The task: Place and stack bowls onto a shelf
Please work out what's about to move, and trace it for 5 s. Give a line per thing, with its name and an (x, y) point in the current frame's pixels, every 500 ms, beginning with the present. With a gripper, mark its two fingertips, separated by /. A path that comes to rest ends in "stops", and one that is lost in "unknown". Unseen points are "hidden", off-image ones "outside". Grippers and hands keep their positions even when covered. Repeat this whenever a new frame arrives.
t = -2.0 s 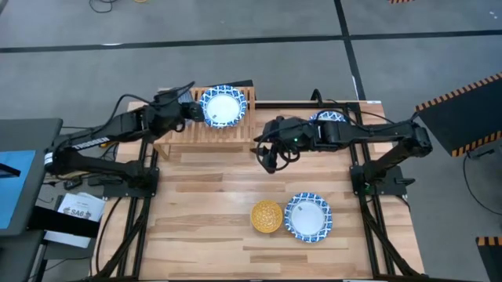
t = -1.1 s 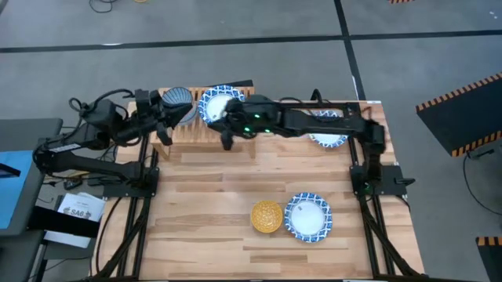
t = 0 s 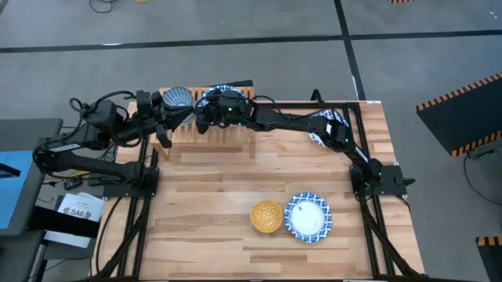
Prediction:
robot's left gripper: (193, 107)/(193, 107) (193, 107)/(193, 107) (193, 107)/(193, 107) (193, 107)/(193, 107) (193, 104)/(193, 104) (210, 114)/(210, 114) (216, 126)/(216, 126) (217, 132)/(217, 132) (204, 120)/(204, 120) (198, 119)/(198, 119) (195, 112)/(195, 112)
robot's right gripper: (192, 109)/(193, 109) (193, 108)/(193, 108) (194, 109)/(194, 109) (197, 110)/(197, 110) (211, 105)/(212, 105) (248, 98)/(248, 98) (279, 116)/(279, 116) (277, 123)/(277, 122) (275, 126)/(275, 126) stops

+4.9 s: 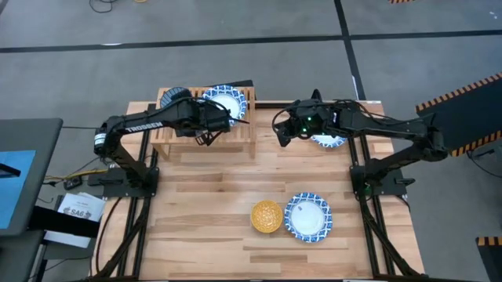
robot's left gripper: (196, 113)/(196, 113) (194, 109)/(194, 109) (193, 110)/(193, 110) (194, 113)/(194, 113) (183, 91)/(183, 91) (149, 89)/(149, 89) (155, 90)/(155, 90) (156, 89)/(156, 89) (163, 90)/(163, 90) (166, 91)/(166, 91) (165, 80)/(165, 80)

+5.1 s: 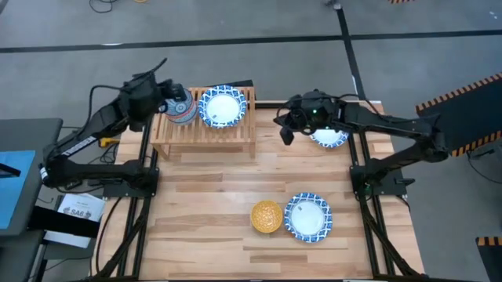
blue patterned plate: (329, 128) (329, 128) (329, 128) (330, 128) (331, 127) (325, 123) (293, 101) (247, 100) (231, 102) (224, 104) (220, 105)
robot's left gripper: (172, 79)/(172, 79) (209, 109)/(209, 109) (210, 112)/(210, 112) (210, 113)/(210, 113) (210, 113)/(210, 113) (211, 113)/(211, 113) (203, 105)/(203, 105) stops
robot's right gripper: (273, 121)/(274, 120) (296, 135)/(296, 135) (312, 140)/(316, 138) (315, 144)/(323, 137) (320, 144)/(328, 138) (326, 144)/(326, 143) (302, 123)/(302, 123) (258, 123)/(258, 122) (239, 117)/(239, 115) (236, 115)/(235, 111) (243, 118)/(241, 104)

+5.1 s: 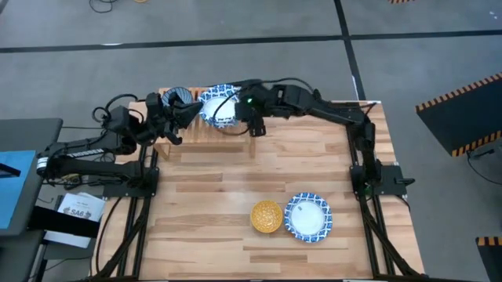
yellow bowl: (267, 216) (267, 216) (267, 216) (267, 216) (267, 216) (267, 216) (267, 216) (267, 216) (267, 216) (265, 217) (257, 213)
robot's left gripper: (202, 103)/(202, 103) (216, 108)/(216, 108) (213, 114)/(213, 114) (225, 119)/(225, 119) (233, 117)/(233, 117) (226, 142)/(226, 142) (233, 156)/(233, 156) (254, 185)/(258, 193) (258, 198)/(265, 207) (254, 202)/(261, 210) (251, 203)/(251, 203)
robot's right gripper: (245, 117)/(243, 103) (275, 108)/(276, 104) (291, 121)/(291, 121) (289, 125)/(289, 125) (292, 129)/(292, 128) (300, 155)/(301, 153) (298, 173)/(299, 170) (313, 167)/(314, 164) (315, 166)/(317, 163) stops

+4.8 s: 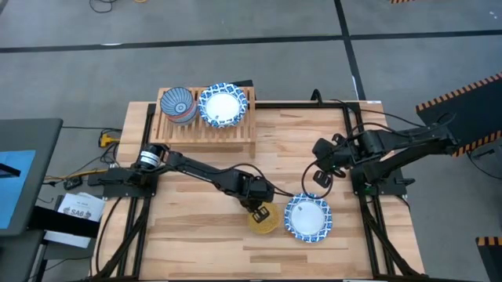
yellow bowl: (264, 217) (244, 199) (213, 150) (184, 106) (176, 93) (177, 92) (178, 93) (176, 94) stops
robot's left gripper: (256, 206)/(257, 207) (243, 192)/(243, 192) (210, 144)/(210, 144) (172, 97)/(172, 97) (159, 88)/(159, 88) (166, 88)/(166, 88) (166, 89)/(167, 89) (164, 88)/(166, 89) (159, 87)/(167, 89) (165, 76)/(165, 76) (180, 102)/(180, 102)
robot's right gripper: (315, 165)/(316, 162) (313, 163)/(315, 161) (308, 163)/(310, 160) (307, 159)/(309, 156) (307, 158)/(309, 156) (307, 158)/(309, 156) (307, 158)/(309, 156) (307, 158)/(308, 156) (307, 158)/(308, 156) (305, 161)/(306, 158) (323, 189)/(326, 184)

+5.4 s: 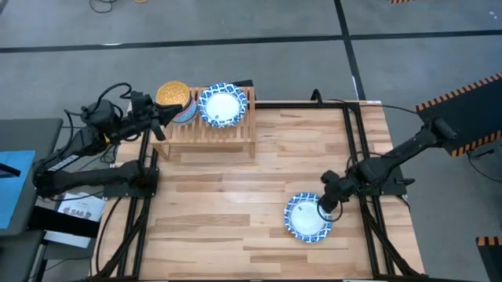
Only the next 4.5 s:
blue patterned plate: (308, 217) (289, 210) (263, 183) (239, 134) (220, 96) (222, 101) stops
robot's left gripper: (183, 106)/(183, 106) (187, 106)/(187, 106) (179, 103)/(179, 103) (183, 104)/(183, 104) (183, 104)/(183, 104) (183, 103)/(183, 103) (182, 102)/(182, 102) (199, 119)/(199, 119) (203, 152)/(203, 152) (195, 159)/(195, 159)
robot's right gripper: (323, 206)/(330, 201) (319, 212)/(323, 208) (285, 176)/(285, 176) (257, 97)/(257, 97) (239, 99)/(240, 99) (239, 98)/(243, 99) (249, 98)/(257, 96) (285, 124)/(291, 117) (298, 134)/(298, 134) (299, 150)/(299, 150)

